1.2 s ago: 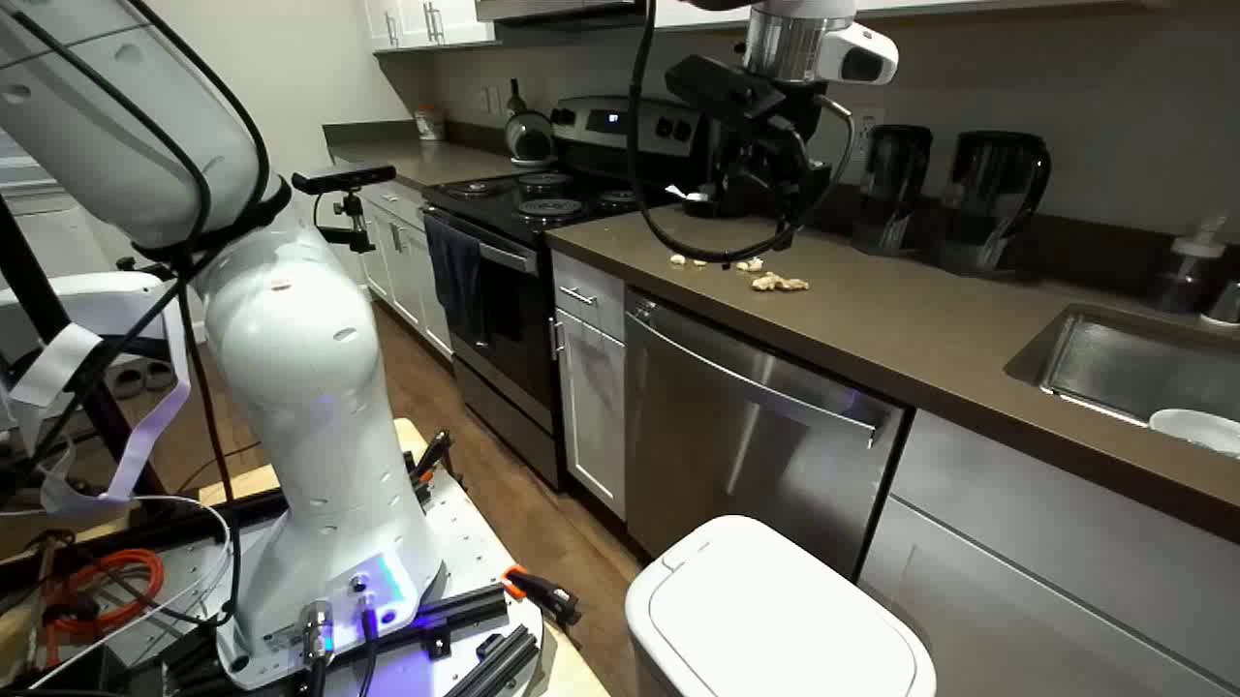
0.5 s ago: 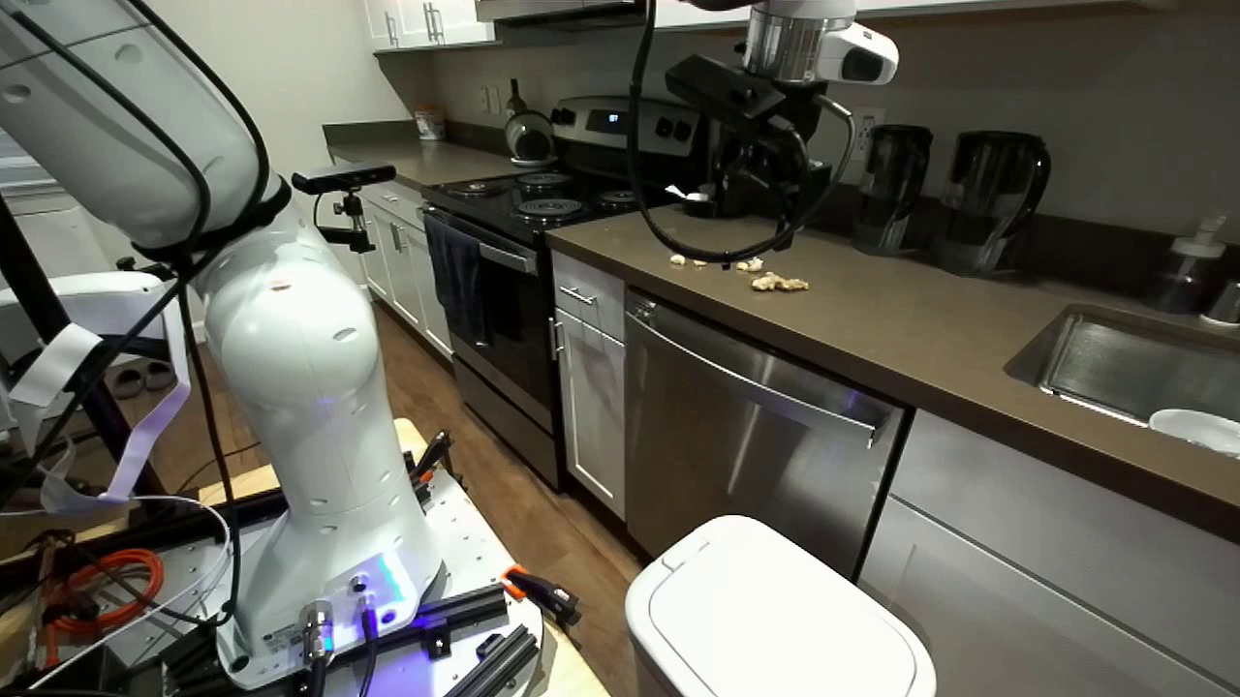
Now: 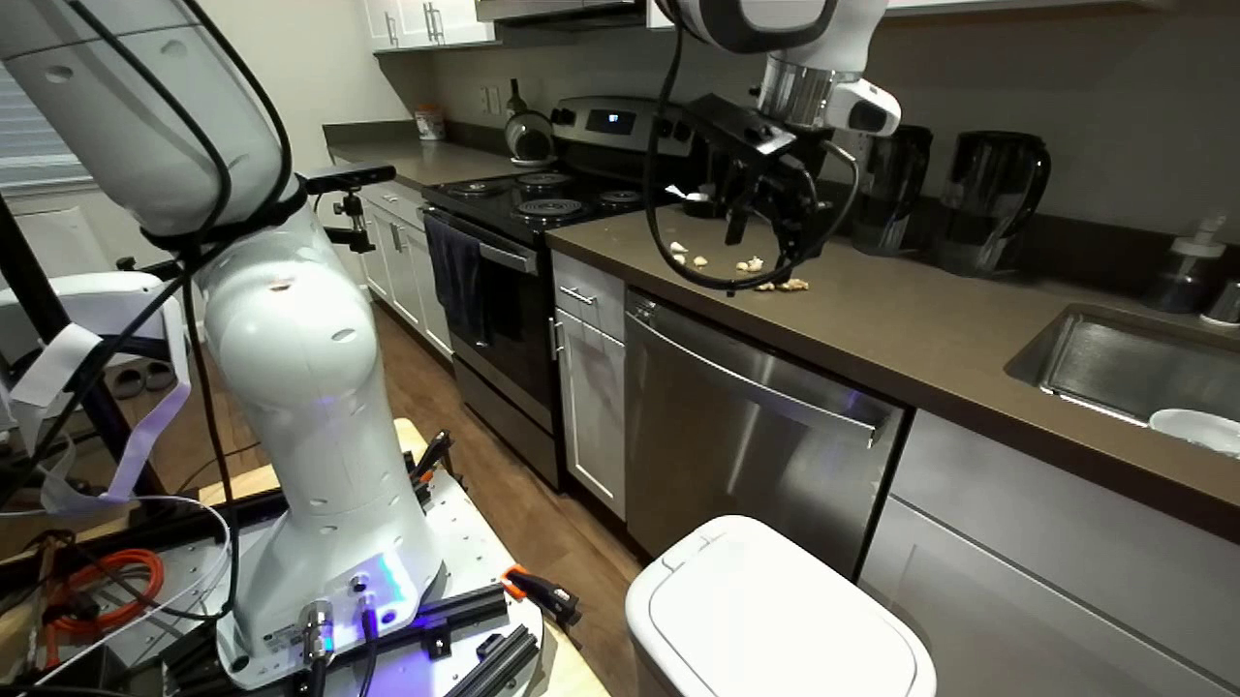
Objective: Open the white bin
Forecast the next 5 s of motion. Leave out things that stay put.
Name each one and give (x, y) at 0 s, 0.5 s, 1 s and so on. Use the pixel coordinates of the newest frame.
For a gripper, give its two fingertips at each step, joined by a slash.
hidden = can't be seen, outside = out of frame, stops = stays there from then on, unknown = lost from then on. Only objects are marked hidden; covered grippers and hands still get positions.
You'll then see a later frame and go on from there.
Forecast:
gripper: (777, 282)/(735, 247) (774, 369)/(736, 334) (777, 440)/(740, 403) (723, 491)/(698, 448) (721, 499)/(692, 463) (700, 518)/(682, 502) (705, 550)/(701, 546) (704, 549)/(703, 548) (698, 552)/(697, 552) (687, 543)/(686, 542) (685, 540)/(684, 540)

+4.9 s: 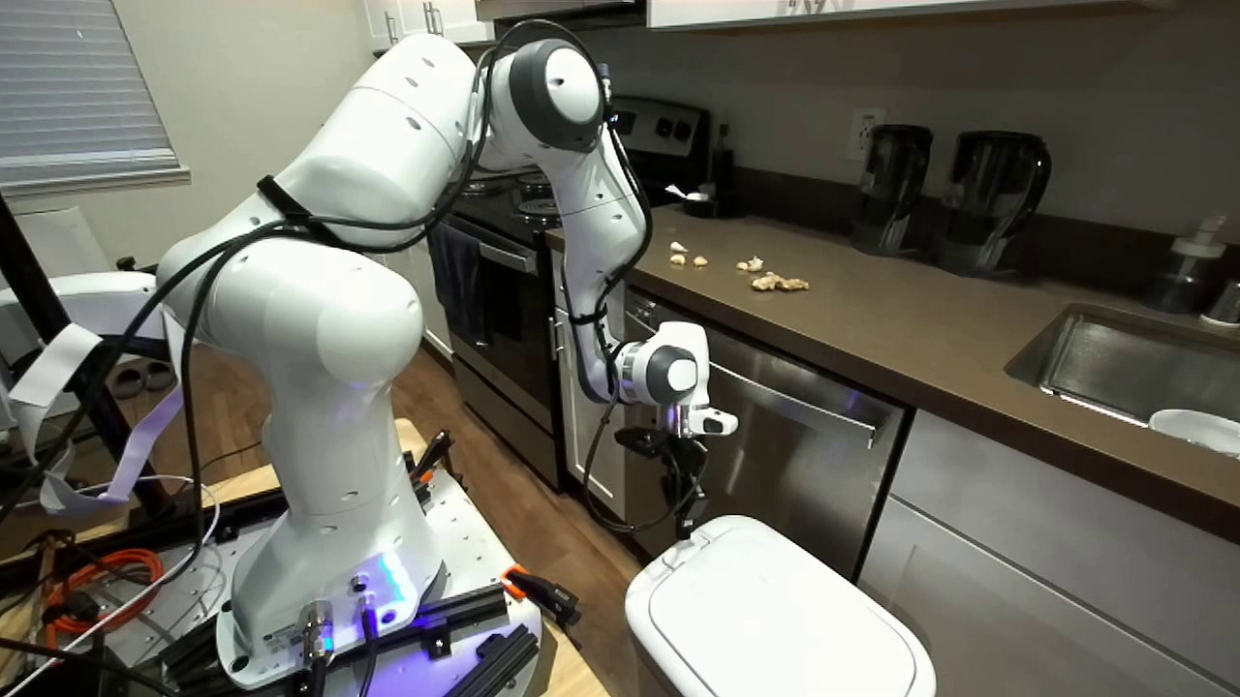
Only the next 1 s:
white bin lid: (781, 622) (790, 622) (920, 635)

